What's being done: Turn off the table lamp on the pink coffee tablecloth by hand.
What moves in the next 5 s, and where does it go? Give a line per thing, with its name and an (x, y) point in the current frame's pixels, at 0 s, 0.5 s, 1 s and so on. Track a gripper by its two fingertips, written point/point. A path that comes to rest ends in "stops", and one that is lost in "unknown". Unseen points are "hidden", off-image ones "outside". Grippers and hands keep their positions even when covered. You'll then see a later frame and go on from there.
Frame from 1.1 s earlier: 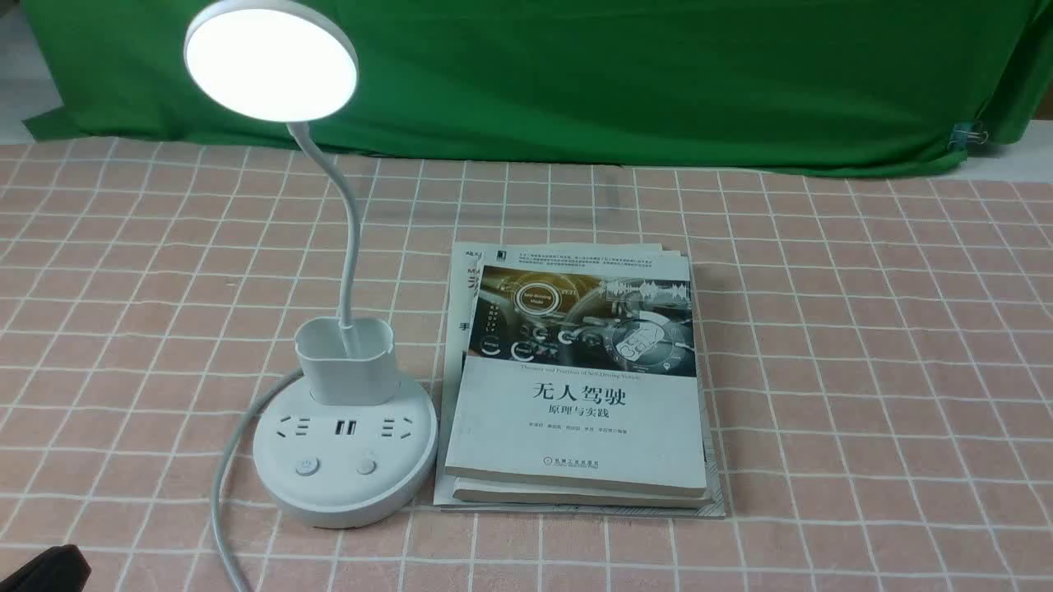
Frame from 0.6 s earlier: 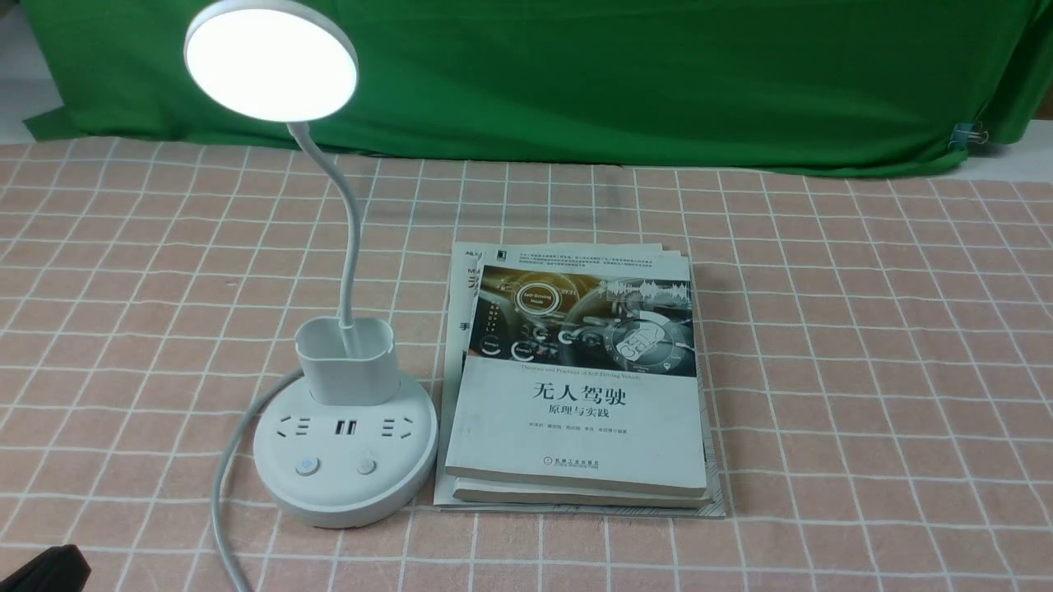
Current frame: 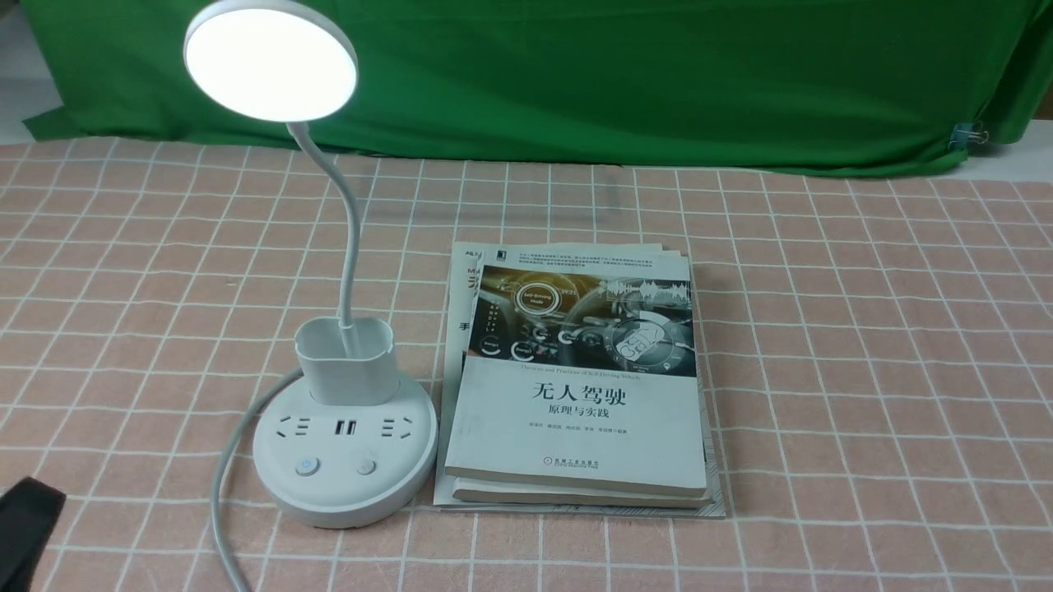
robot's left gripper: outside (81, 499)/(83, 499) (219, 465)/(219, 465) (355, 454)/(355, 454) (372, 449)/(373, 449) (380, 457)/(380, 457) (380, 424)/(380, 424) (384, 455)/(385, 456) (377, 419)/(377, 419) (374, 454)/(375, 455) (352, 413)/(352, 414)

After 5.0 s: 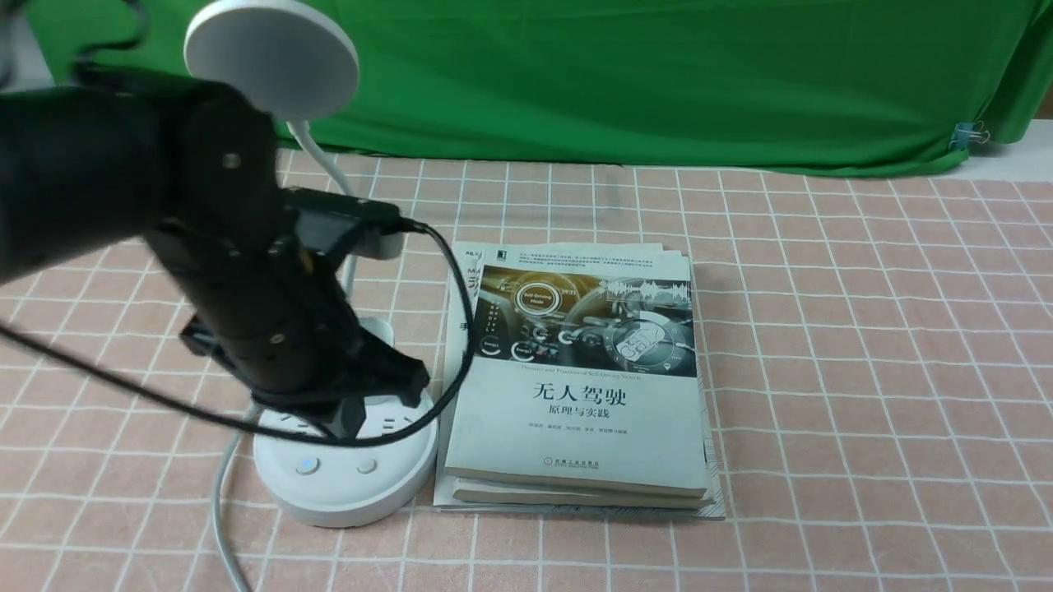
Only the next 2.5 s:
robot's left gripper: (352, 413)/(352, 414) (241, 447)/(242, 447) (178, 536)/(179, 536) (44, 500)/(45, 500) outside outside

